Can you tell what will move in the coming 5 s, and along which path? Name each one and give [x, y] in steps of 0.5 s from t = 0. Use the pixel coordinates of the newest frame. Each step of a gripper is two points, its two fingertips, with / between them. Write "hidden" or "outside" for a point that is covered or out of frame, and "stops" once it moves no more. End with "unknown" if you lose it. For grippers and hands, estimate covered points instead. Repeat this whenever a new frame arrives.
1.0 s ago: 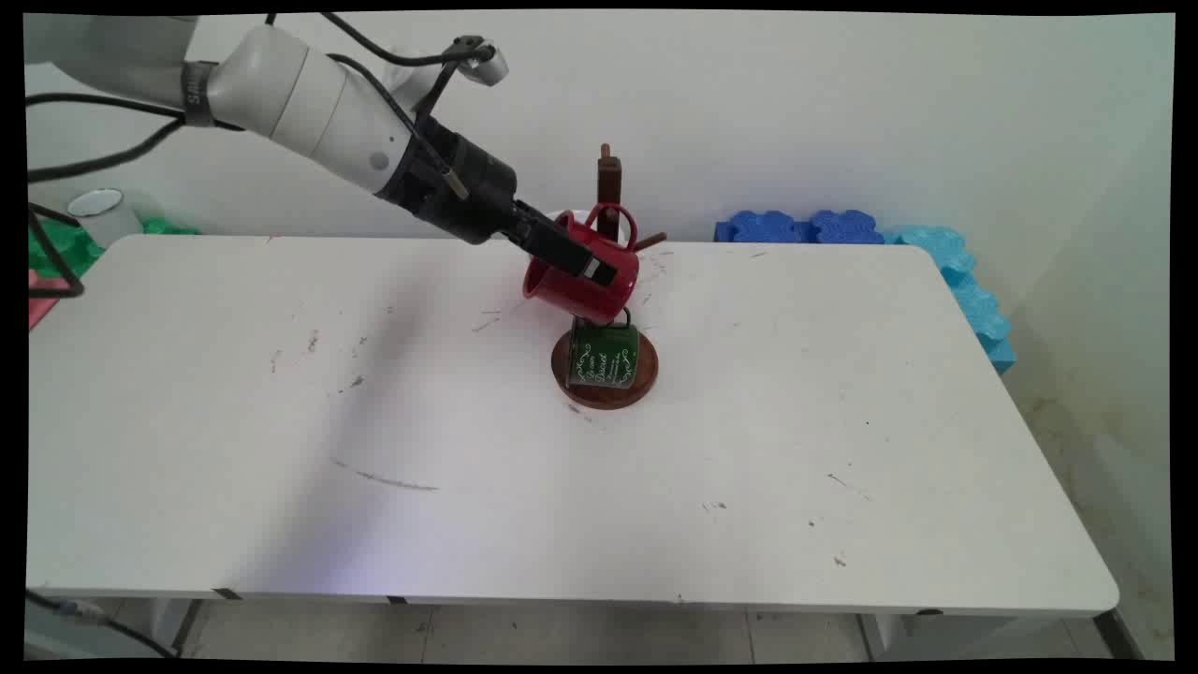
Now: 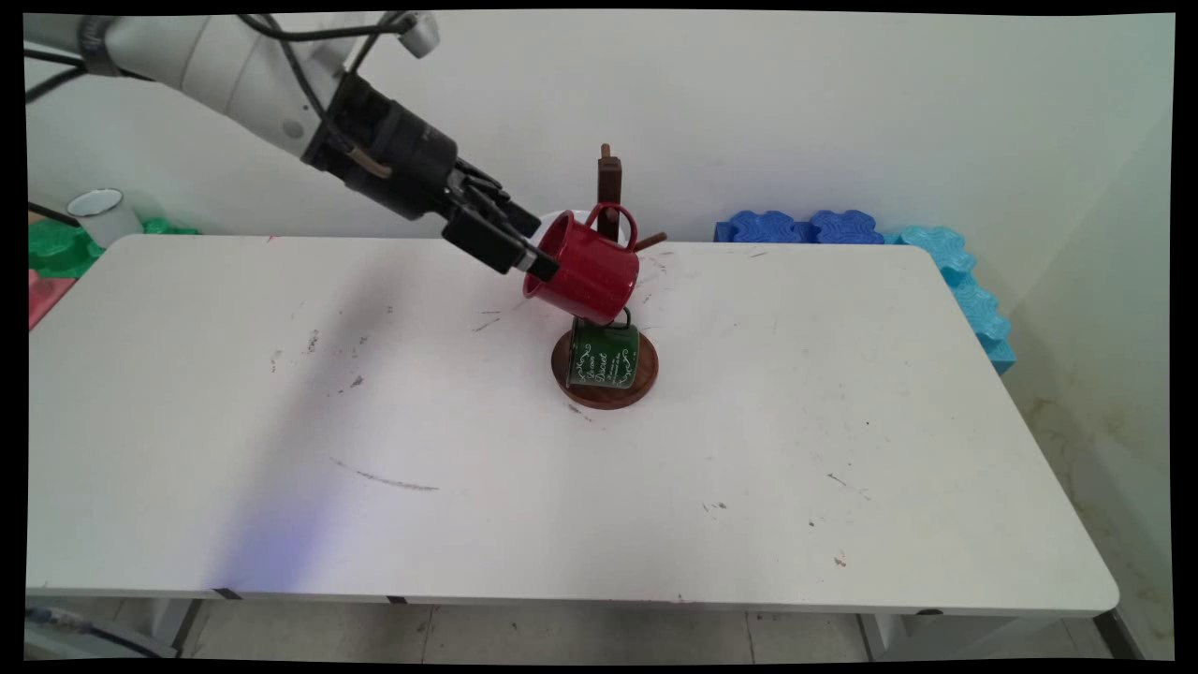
red mug: [584, 266] [584, 266] [584, 266] [584, 266] [585, 269] [589, 271] [594, 268] [598, 266] [601, 271] [585, 273] [538, 277]
robot gripper: [552, 271]/[556, 247] [563, 277]/[563, 251] [584, 290]/[579, 262] [606, 303]/[594, 276] [614, 304]/[607, 293] [617, 303]/[612, 298] [623, 300]/[617, 294] [626, 301]/[621, 295] [629, 308]/[623, 302] [608, 312]/[604, 305] [549, 323]/[545, 313]

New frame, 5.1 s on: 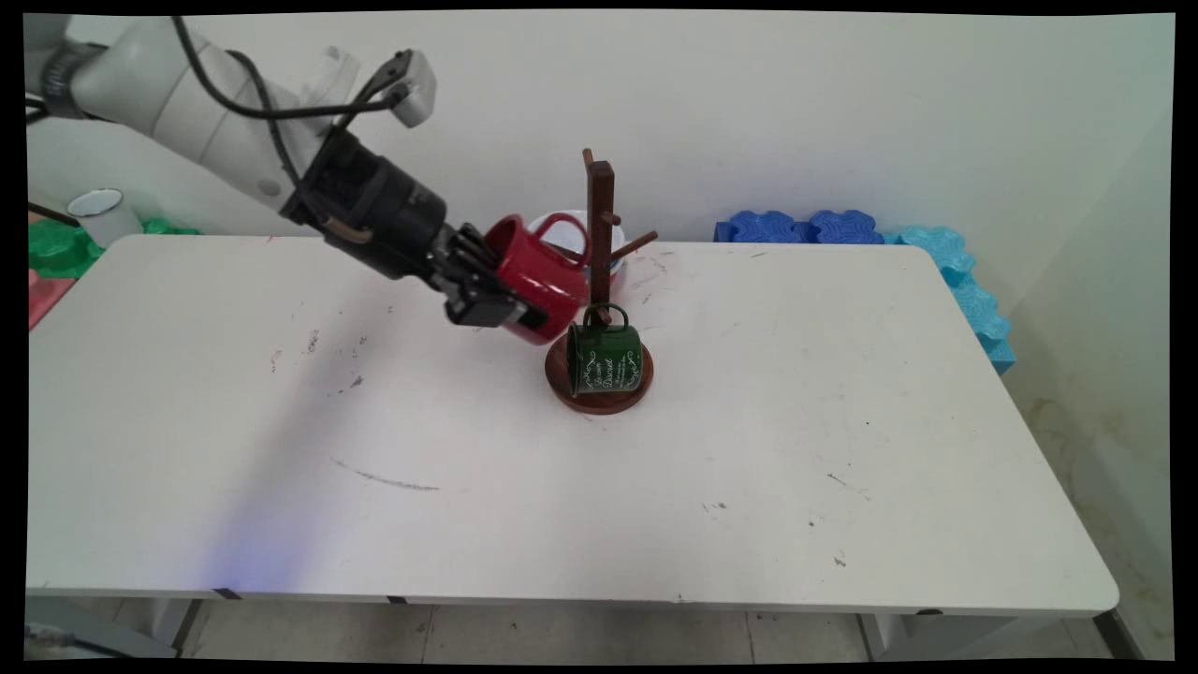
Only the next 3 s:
red mug: [532, 277] [470, 281] [431, 283] [421, 286] [432, 296] [445, 306] [451, 311]
robot gripper: [541, 324]/[537, 315] [474, 326]/[470, 317] [430, 328]/[427, 319] [419, 330]/[417, 321] [431, 336]/[429, 327] [441, 344]/[439, 335] [446, 348]/[444, 339]

